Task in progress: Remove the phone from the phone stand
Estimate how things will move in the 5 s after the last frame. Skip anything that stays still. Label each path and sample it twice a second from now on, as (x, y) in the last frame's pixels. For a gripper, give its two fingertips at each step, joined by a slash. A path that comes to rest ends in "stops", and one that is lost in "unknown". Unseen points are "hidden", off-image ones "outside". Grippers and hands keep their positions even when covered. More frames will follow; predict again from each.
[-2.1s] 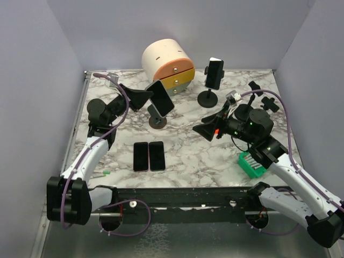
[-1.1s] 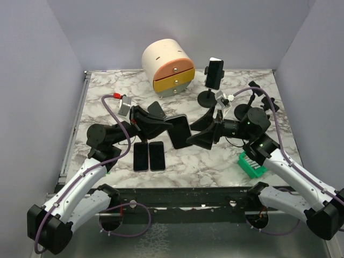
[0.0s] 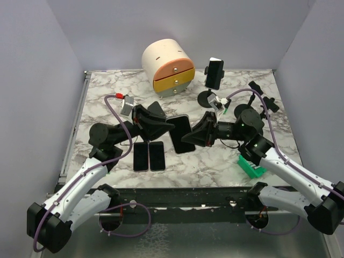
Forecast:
black phone with silver edge: (181, 134) (192, 135) (185, 151) (181, 153) (178, 153) (175, 153) (175, 153) (176, 154) (176, 154) (174, 154) (172, 154)
robot's left gripper: (174, 121)/(174, 124) (153, 108)/(165, 122) (133, 108)/(151, 112) (129, 110)/(147, 114) (130, 110)/(147, 114) (131, 110)/(148, 115) (131, 111)/(149, 115) stops
robot's right gripper: (182, 137)/(182, 135) (193, 139)/(194, 137) (185, 154)/(186, 153) (181, 154)/(183, 153) (176, 152)/(178, 152) (173, 154)/(175, 155) (172, 155)/(178, 157) (176, 153)/(185, 155) (177, 153)/(184, 154) (174, 153)/(181, 154) (175, 147)/(184, 148)

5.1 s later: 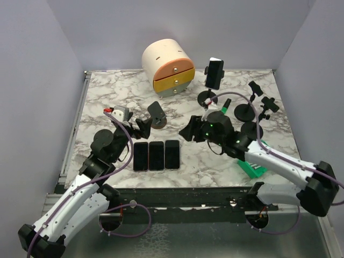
black phone: (214, 74) (214, 74) (214, 74) (214, 74) (214, 74) (214, 74) (214, 74) (213, 76) (206, 77) (206, 80) (207, 81)
black clamp phone stand: (210, 88) (210, 88) (210, 88) (210, 88) (210, 88) (210, 88) (210, 88) (210, 89) (208, 92) (208, 94) (209, 95)
robot's left gripper: (135, 112)/(152, 117) (138, 115)/(155, 119) (140, 118)/(156, 122) (140, 118)/(156, 122) (143, 119)/(158, 123) stops
robot's right gripper: (180, 132)/(189, 131) (194, 93)/(211, 91) (217, 61)/(232, 66) (220, 55)/(235, 61) (213, 54)/(229, 61) (213, 58)/(227, 64) (207, 62)/(219, 69) (207, 65)/(216, 71) (209, 66)/(213, 69) (209, 64)/(213, 66) (208, 70)/(212, 73)

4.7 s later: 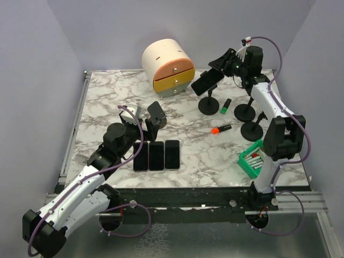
black phone: (207, 82) (207, 81) (207, 82) (201, 86) (198, 110) (199, 140) (198, 147) (201, 148) stops
black clamp phone stand: (209, 95) (209, 96) (210, 97) (203, 99) (203, 119) (202, 148) (200, 156) stops
robot's left gripper: (144, 119)/(160, 124) (145, 119)/(160, 124) (145, 119)/(160, 124) (145, 119)/(160, 124) (140, 117)/(155, 121) (139, 117)/(155, 121) (139, 117)/(155, 121) (140, 117)/(156, 121) (140, 117)/(156, 121) (141, 118)/(156, 122) (133, 116)/(147, 113)
robot's right gripper: (208, 65)/(213, 68) (209, 71)/(212, 74) (210, 72)/(210, 73) (209, 70)/(210, 71) (198, 97)/(199, 97) (197, 127)/(198, 126) (196, 134)/(196, 134) (196, 136)/(196, 136) (196, 136)/(201, 135) (205, 125)/(215, 123) (219, 123)/(229, 115)

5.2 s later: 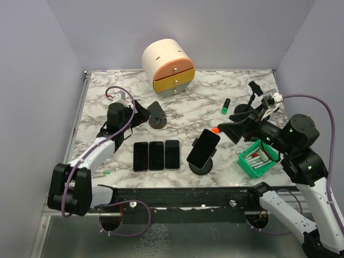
small phone stand with round brown base: (157, 116) (157, 116) (164, 113) (179, 107) (197, 105) (205, 109) (210, 112) stops
robot's left gripper: (139, 116)/(150, 111) (146, 108)/(154, 105) (154, 107)/(155, 107) (175, 97)/(175, 97) (194, 96)/(194, 96) (205, 101)/(205, 101) (209, 102)/(209, 102) (200, 96)/(205, 97) (167, 88)/(177, 88) (176, 117)/(181, 124) (188, 134)/(191, 140)
robot's right gripper: (219, 124)/(229, 116) (220, 129)/(229, 119) (219, 129)/(229, 120) (220, 128)/(229, 119) (220, 127)/(231, 120) (222, 127)/(232, 120) (222, 128)/(233, 120) (224, 130)/(235, 123) (218, 138)/(228, 132) (212, 139)/(219, 136) (210, 139)/(214, 136)

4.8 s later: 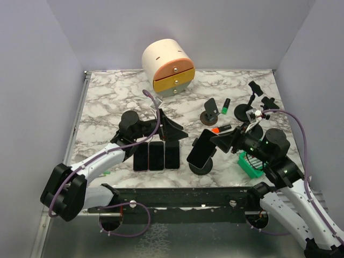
black phone: (203, 148) (202, 148) (201, 148) (201, 148) (201, 150) (201, 150) (200, 151) (200, 150) (203, 148) (206, 144) (204, 137)
black clamp phone stand: (202, 157) (202, 157) (201, 157) (201, 157) (201, 157) (201, 157) (200, 157) (199, 157) (199, 156) (201, 152) (201, 147)
robot's left gripper: (184, 127)/(188, 134) (192, 139)/(194, 145) (196, 150)/(197, 153) (194, 155)/(196, 158) (195, 158)/(195, 160) (196, 159)/(197, 160) (198, 159)/(198, 161) (198, 160)/(198, 160) (201, 157)/(201, 157) (206, 151)/(206, 151) (205, 145)/(205, 145)
robot's right gripper: (211, 138)/(216, 135) (210, 138)/(213, 136) (208, 137)/(210, 135) (206, 136)/(208, 134) (206, 137)/(208, 135) (205, 137)/(206, 135) (204, 137)/(205, 135) (202, 138)/(207, 132) (212, 121)/(225, 115) (215, 112)/(233, 110) (216, 111)/(233, 109)

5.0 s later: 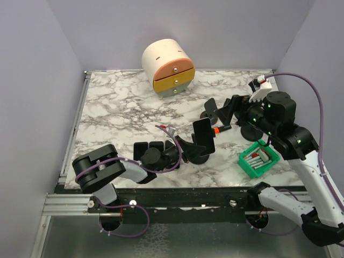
robot's left gripper: (205, 146)/(205, 146) (204, 144)/(204, 144) (196, 145)/(199, 147) (173, 140)/(180, 146) (154, 127)/(169, 133) (144, 126)/(160, 131) (144, 127)/(160, 132) (145, 128)/(161, 133) stops
robot's right gripper: (216, 111)/(233, 109) (212, 109)/(231, 107) (208, 107)/(226, 104) (212, 98)/(230, 94) (189, 116)/(212, 110) (193, 124)/(215, 119) (188, 126)/(211, 121) (189, 130)/(210, 124) (190, 131)/(211, 127) (189, 129)/(210, 125) (189, 128)/(210, 124)

